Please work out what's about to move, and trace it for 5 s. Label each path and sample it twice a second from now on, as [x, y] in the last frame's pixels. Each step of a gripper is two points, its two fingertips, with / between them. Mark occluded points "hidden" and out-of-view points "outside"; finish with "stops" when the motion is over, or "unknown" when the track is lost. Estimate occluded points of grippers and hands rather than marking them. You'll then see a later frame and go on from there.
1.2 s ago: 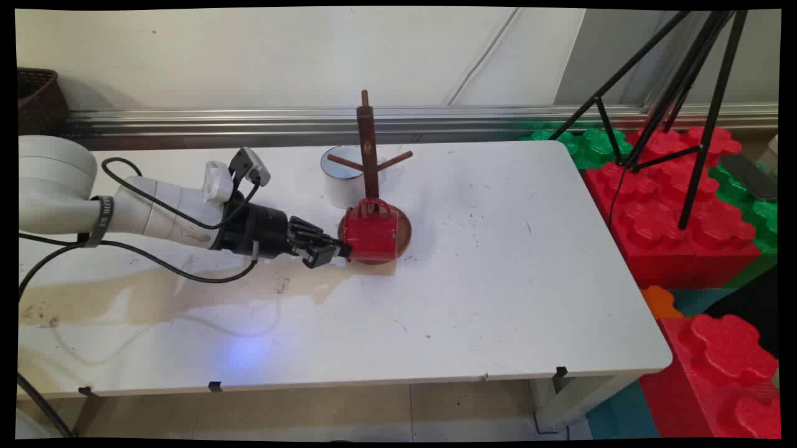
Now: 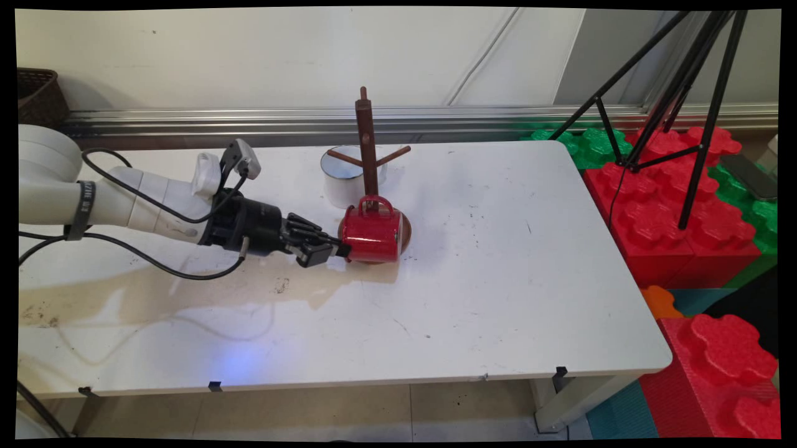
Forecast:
red mug: [372, 233] [366, 243] [356, 254] [337, 259] [320, 259] [306, 257] [288, 256] [271, 251] [260, 246] stops
black robot gripper: [352, 248]/[350, 253] [344, 258]/[341, 263] [332, 267]/[328, 272] [313, 269]/[309, 274] [295, 267]/[291, 272] [281, 263]/[276, 268] [263, 259]/[258, 264] [245, 253]/[241, 258] [235, 247]/[231, 252] stops

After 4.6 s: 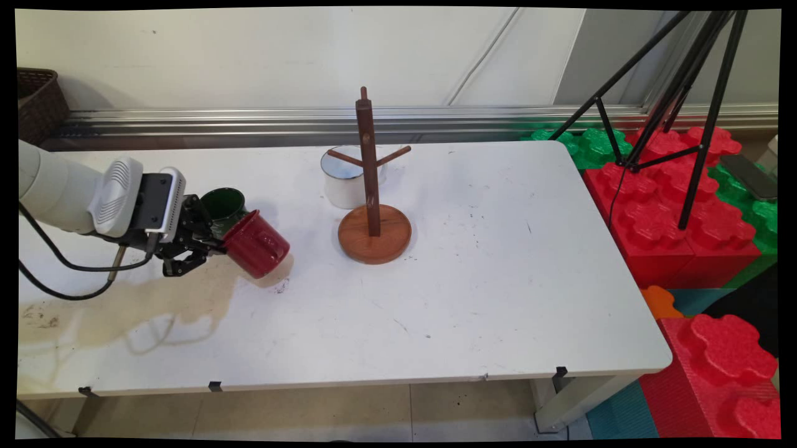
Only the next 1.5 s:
red mug: [257, 244] [259, 245] [260, 245] [286, 255]
black robot gripper: [232, 245]/[228, 250] [234, 246]/[230, 251] [235, 247]/[231, 252] [239, 226]/[228, 267]

